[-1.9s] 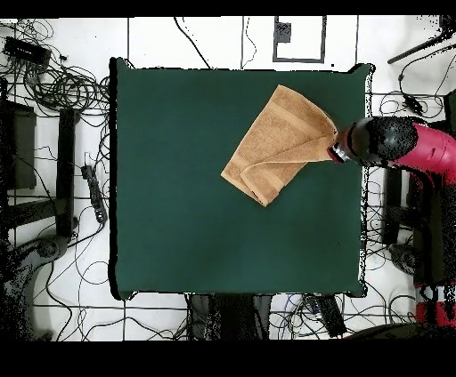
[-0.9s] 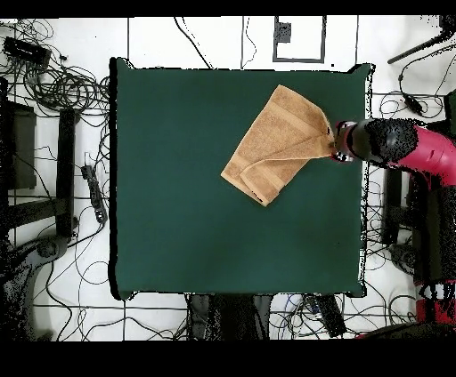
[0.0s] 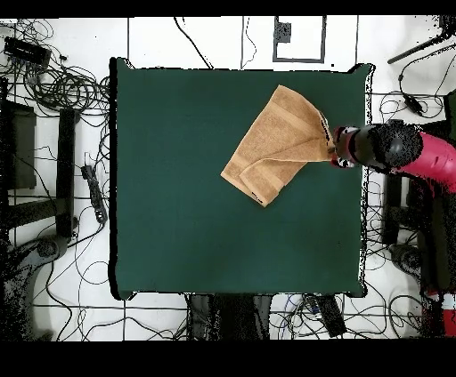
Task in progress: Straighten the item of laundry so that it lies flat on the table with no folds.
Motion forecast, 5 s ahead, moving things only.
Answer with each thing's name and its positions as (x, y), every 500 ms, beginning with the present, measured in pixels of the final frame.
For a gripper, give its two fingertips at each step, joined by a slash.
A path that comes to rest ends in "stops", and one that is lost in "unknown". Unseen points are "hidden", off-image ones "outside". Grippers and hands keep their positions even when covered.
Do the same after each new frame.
tan hand towel: (277, 144) (283, 148) (288, 146) (290, 138) (291, 139) (288, 146) (286, 148) (285, 147) (290, 140) (293, 137) (292, 136)
gripper: (330, 149)/(330, 149) (340, 163)/(340, 163) (347, 153)/(347, 153) (344, 130)/(344, 130) (345, 135)/(345, 135) (340, 164)/(340, 164) (330, 172)/(330, 172) (333, 163)/(333, 163) (343, 144)/(343, 144) (351, 135)/(351, 135) (346, 135)/(352, 129)

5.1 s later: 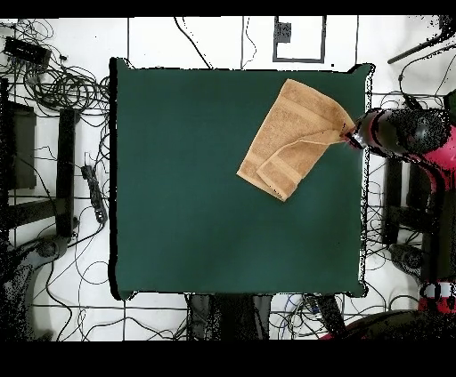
gripper: (344, 136)/(354, 126) (346, 132)/(357, 122) (347, 133)/(358, 123) (343, 126)/(354, 114) (343, 119)/(355, 107) (346, 118)/(359, 106) (338, 110)/(353, 100) (328, 103)/(344, 94) (323, 105)/(340, 97) (317, 108)/(334, 101) (313, 107)/(330, 100)

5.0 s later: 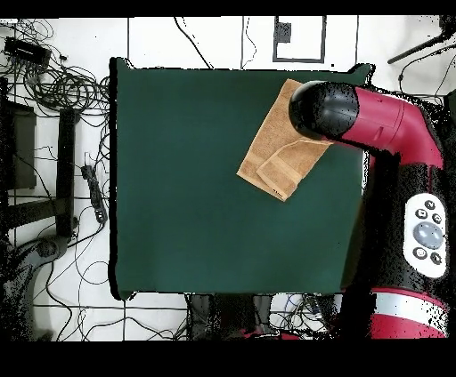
gripper: (312, 107)/(329, 100) (305, 105)/(322, 100) (295, 106)/(312, 103) (290, 111)/(307, 110) (290, 111)/(307, 110) (288, 112)/(305, 110) (277, 110)/(294, 108) (270, 111)/(287, 108) stops

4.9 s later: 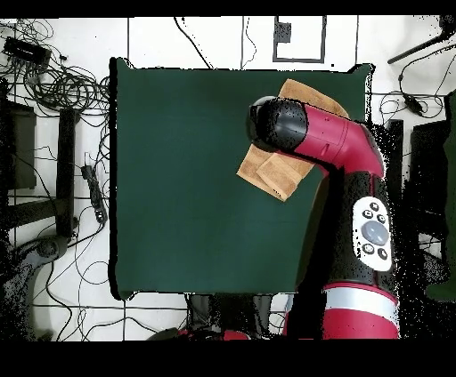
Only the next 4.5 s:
gripper: (270, 112)/(286, 109) (269, 115)/(285, 112) (268, 119)/(284, 117) (268, 126)/(284, 124) (269, 132)/(285, 130) (268, 135)/(284, 133) (267, 137)/(283, 136) (266, 139)/(281, 138) (261, 142)/(276, 140) (260, 146)/(275, 144)

